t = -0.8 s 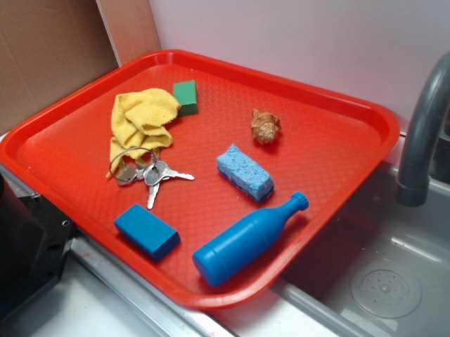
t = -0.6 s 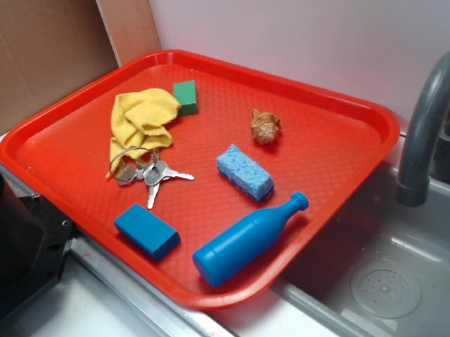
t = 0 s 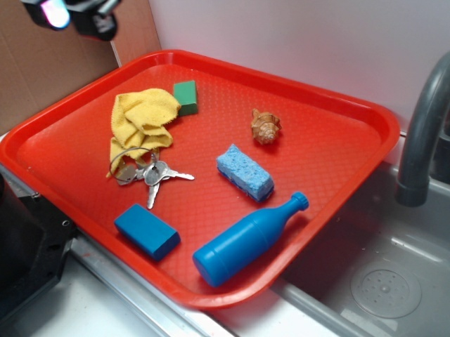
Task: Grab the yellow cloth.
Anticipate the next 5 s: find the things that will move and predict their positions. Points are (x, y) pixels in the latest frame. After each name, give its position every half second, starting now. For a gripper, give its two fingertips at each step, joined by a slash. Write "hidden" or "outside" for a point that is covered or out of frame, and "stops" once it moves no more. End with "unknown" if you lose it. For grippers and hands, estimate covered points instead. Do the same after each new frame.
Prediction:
yellow cloth: (141, 124) (141, 124) (140, 125) (140, 124) (140, 124) (140, 124) (140, 126) (141, 128) (139, 130) (113, 119) (65, 45)
robot's right gripper: (66, 33)/(104, 41) (98, 82)/(142, 79) (116, 130)/(144, 133) (109, 74)/(121, 75) outside (69, 14)/(104, 11) (87, 91)/(137, 89) (112, 129)/(157, 128) (124, 131)/(147, 131) (110, 98)/(124, 102) outside

